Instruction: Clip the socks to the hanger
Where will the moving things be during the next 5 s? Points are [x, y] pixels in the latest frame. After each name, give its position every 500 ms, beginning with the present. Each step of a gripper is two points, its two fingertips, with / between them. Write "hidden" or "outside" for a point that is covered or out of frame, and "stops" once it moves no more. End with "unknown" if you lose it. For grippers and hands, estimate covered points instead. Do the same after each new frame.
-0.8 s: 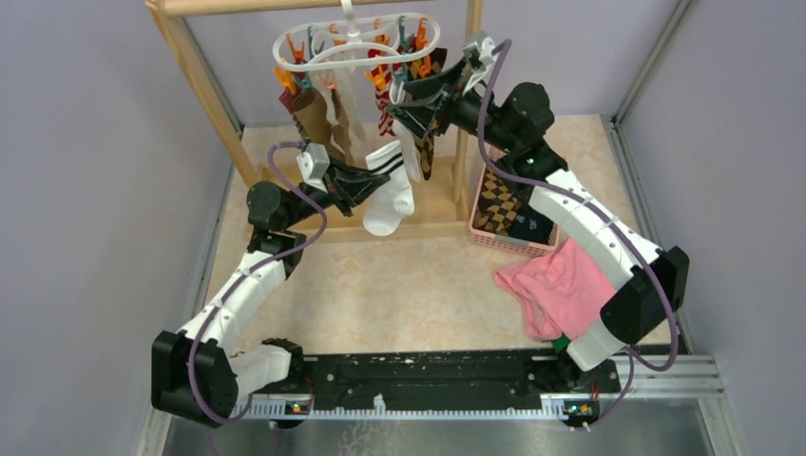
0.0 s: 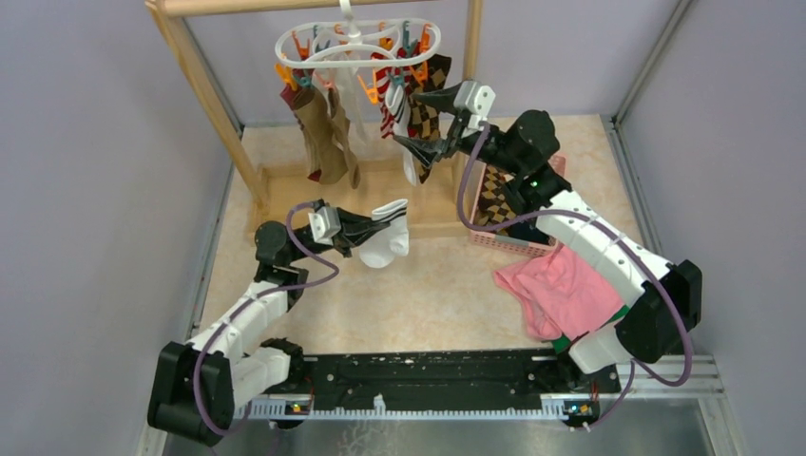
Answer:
white sock with black stripes: [387, 236] [389, 231] [392, 227] [394, 222] [397, 218] [399, 213] [402, 209] [404, 204] stops
robot's left gripper: [389, 221]/[389, 221] [386, 214]/[386, 214] [386, 213]/[386, 213] [386, 209]/[386, 209] [384, 204]/[384, 204] [385, 202]/[385, 202] [363, 163]/[386, 192] [360, 106]/[380, 126] [350, 93]/[375, 93] [356, 88]/[382, 81] [354, 91]/[382, 81]
robot's right gripper: [392, 135]/[410, 98] [394, 179]/[404, 139] [403, 200]/[408, 166] [392, 208]/[394, 183] [389, 204]/[390, 191] [389, 196]/[390, 194] [411, 170]/[412, 168] [418, 166]/[419, 164] stops

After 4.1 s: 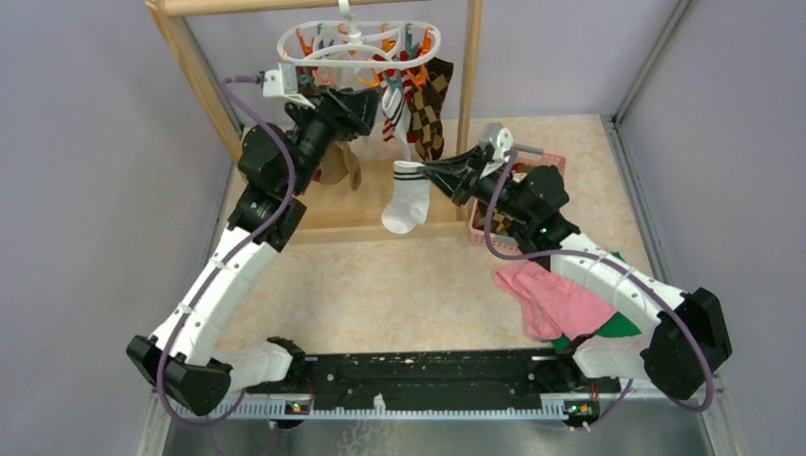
robot's left gripper: [352, 89]/[378, 87] [357, 88]/[384, 81] [353, 92]/[380, 82] [351, 90]/[379, 79] [351, 89]/[372, 80] [354, 88]/[377, 79] [359, 82]/[384, 73] [361, 80]/[385, 72] [362, 74]/[386, 65] [366, 74]/[391, 64] [361, 81]/[388, 70]

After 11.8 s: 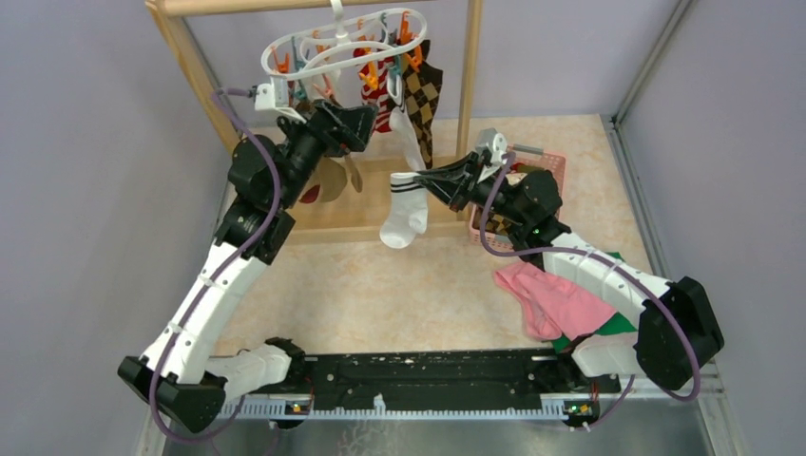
robot's left gripper: [342, 109]/[374, 105] [356, 107]/[389, 101] [345, 111]/[378, 103] [325, 110]/[359, 100] [331, 97]/[364, 83] [346, 97]/[377, 84] [338, 94]/[364, 82] [336, 92]/[359, 82] [341, 82]/[365, 72] stops

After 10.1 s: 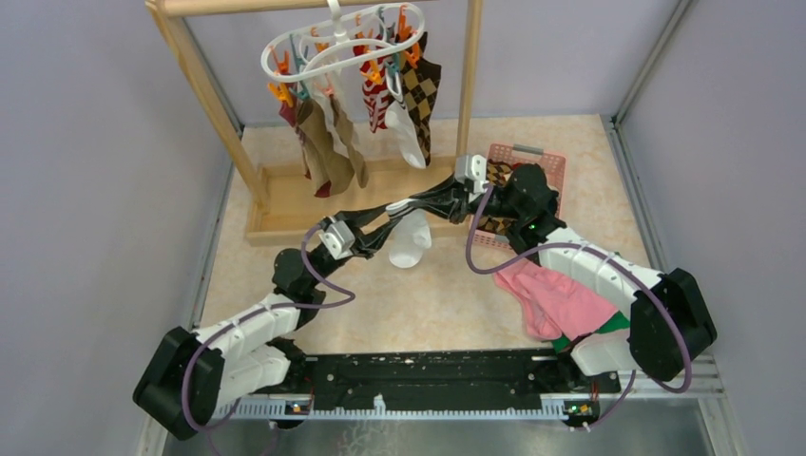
white sock with black stripes: [408, 236] [404, 236] [382, 237] stops
robot's left gripper: [393, 204]/[401, 215] [399, 208]/[399, 208] [382, 212]/[382, 212] [384, 215]/[384, 215] [381, 213]/[381, 213] stops
robot's right gripper: [408, 200]/[408, 198] [407, 200]/[407, 198] [404, 182]/[411, 152] [378, 97]/[390, 71] [356, 92]/[373, 73] [356, 81]/[376, 67] [356, 81]/[376, 68] [352, 89]/[372, 71] [352, 84]/[373, 62] [352, 95]/[367, 77] [356, 83]/[371, 68]

